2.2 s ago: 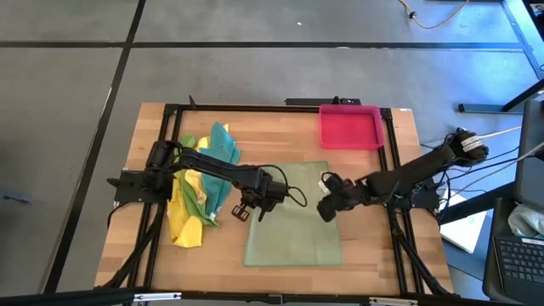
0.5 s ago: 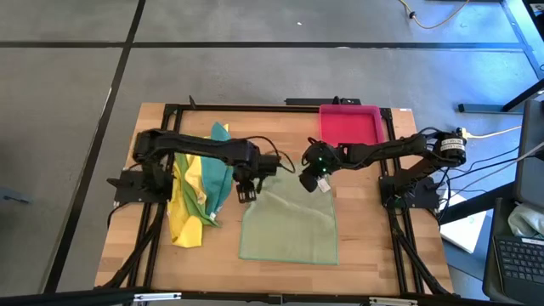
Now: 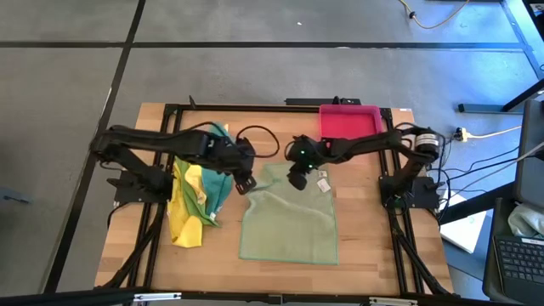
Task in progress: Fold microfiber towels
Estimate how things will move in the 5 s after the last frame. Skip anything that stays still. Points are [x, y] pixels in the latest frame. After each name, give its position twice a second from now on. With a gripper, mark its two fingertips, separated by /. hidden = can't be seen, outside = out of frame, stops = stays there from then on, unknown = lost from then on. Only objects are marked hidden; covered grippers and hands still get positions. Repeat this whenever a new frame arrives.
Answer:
light green microfiber towel: [289, 212] [288, 204] [286, 198] stops
robot's left gripper: [246, 164]/[251, 172] [242, 164]/[247, 172] [242, 167]/[247, 175] [242, 163]/[248, 171] [240, 155]/[246, 164] [240, 156]/[245, 164] [239, 152]/[245, 161] stops
robot's right gripper: [287, 176]/[289, 171] [285, 177]/[286, 171] [287, 163]/[289, 158] [273, 163]/[278, 159] [267, 163]/[273, 157] [268, 163]/[273, 159] [268, 165]/[268, 165] [271, 157]/[273, 156] [267, 160]/[272, 157] [264, 161]/[266, 159] [261, 158]/[261, 158]

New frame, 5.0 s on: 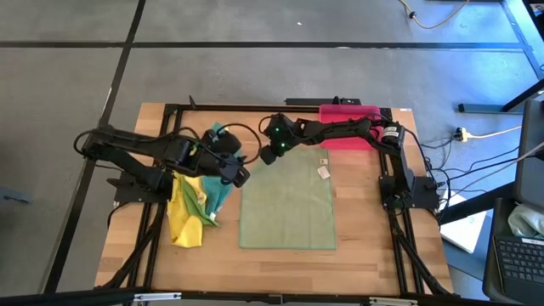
robot's left gripper: [240, 150]/[246, 157] [250, 157]/[256, 164] [254, 152]/[259, 160] [258, 166]/[262, 174] [254, 157]/[259, 165] [253, 155]/[259, 162] [254, 157]/[259, 163] [252, 157]/[258, 164] [254, 154]/[259, 161] [256, 150]/[261, 158] [260, 152]/[264, 160]

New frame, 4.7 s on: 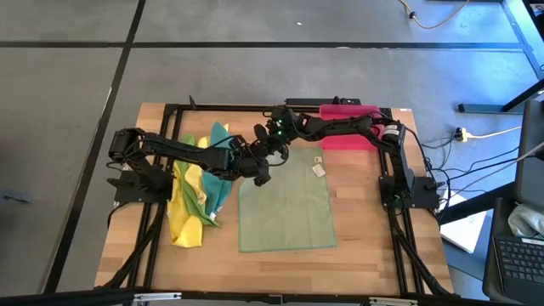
robot's left gripper: [258, 150]/[264, 158] [259, 151]/[264, 159] [259, 155]/[260, 155] [257, 161]/[257, 161] [253, 164]/[253, 164] [252, 167]/[252, 167] [259, 153]/[260, 155] [267, 154]/[270, 160] [262, 152]/[267, 160] [261, 150]/[265, 158] [262, 155]/[263, 157]

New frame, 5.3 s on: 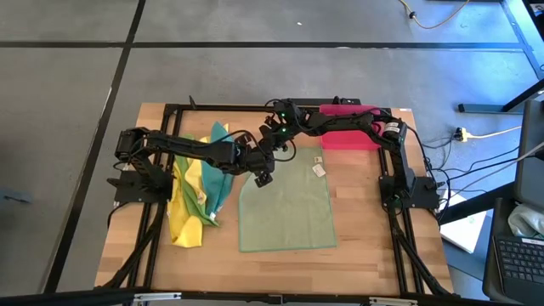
light green microfiber towel: [285, 199] [285, 199] [285, 199] [285, 199] [284, 200] [284, 202] [283, 203] [283, 203] [283, 202] [283, 205] [284, 217]
robot's left gripper: [263, 157]/[263, 157] [261, 163]/[261, 163] [254, 166]/[254, 166] [249, 166]/[249, 166] [242, 162]/[242, 162] [243, 159]/[243, 159] [244, 166]/[244, 166] [240, 167]/[240, 167] [240, 166]/[240, 166] [238, 168]/[238, 168] [235, 200]/[235, 200]
robot's right gripper: [255, 152]/[256, 152] [255, 153]/[256, 153] [258, 156]/[259, 156] [265, 160]/[264, 159] [260, 153]/[259, 146] [294, 146]/[292, 140] [305, 152]/[304, 146] [312, 151]/[311, 147] [319, 153]/[319, 153] [319, 173]/[319, 173] [334, 198]/[334, 197]

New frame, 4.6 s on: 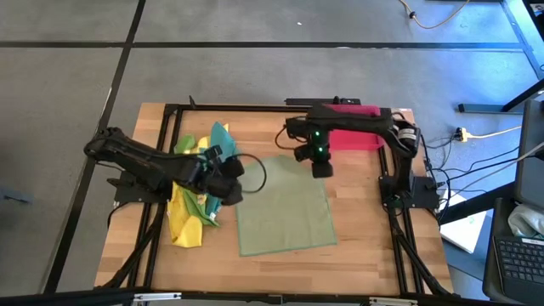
light green microfiber towel: [283, 206] [284, 219] [284, 223] stops
robot's left gripper: [238, 172]/[238, 172] [237, 205]/[237, 205] [231, 219]/[231, 219] [234, 223]/[234, 223] [235, 229]/[235, 229] [234, 231]/[235, 234] [234, 230]/[234, 232] [248, 201]/[249, 204] [255, 192]/[255, 195] stops
robot's right gripper: [321, 178]/[321, 178] [335, 203]/[335, 203] [334, 221]/[334, 221] [335, 227]/[335, 227] [331, 234]/[331, 233] [335, 232]/[332, 225] [328, 217]/[327, 210] [320, 200]/[320, 192] [321, 202]/[319, 195] [321, 197]/[320, 191] [318, 201]/[317, 194]

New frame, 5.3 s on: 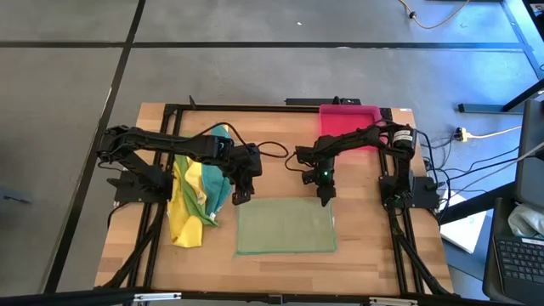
light green microfiber towel: [286, 225] [286, 227] [287, 229] [287, 229] [287, 229] [287, 228] [286, 226] [285, 221] [289, 207] [296, 204] [298, 206]
robot's left gripper: [253, 192]/[253, 194] [253, 195]/[253, 198] [258, 203]/[259, 205] [253, 218]/[254, 220] [247, 187]/[248, 189] [245, 185]/[246, 187] stops
robot's right gripper: [325, 208]/[325, 202] [330, 214]/[331, 210] [337, 233]/[337, 228] [334, 208]/[334, 202] [272, 200]/[270, 194] [255, 204]/[255, 204] [253, 209]/[253, 209] [255, 184]/[255, 184] [278, 168]/[278, 167] [297, 163]/[297, 163] [299, 159]/[299, 159]

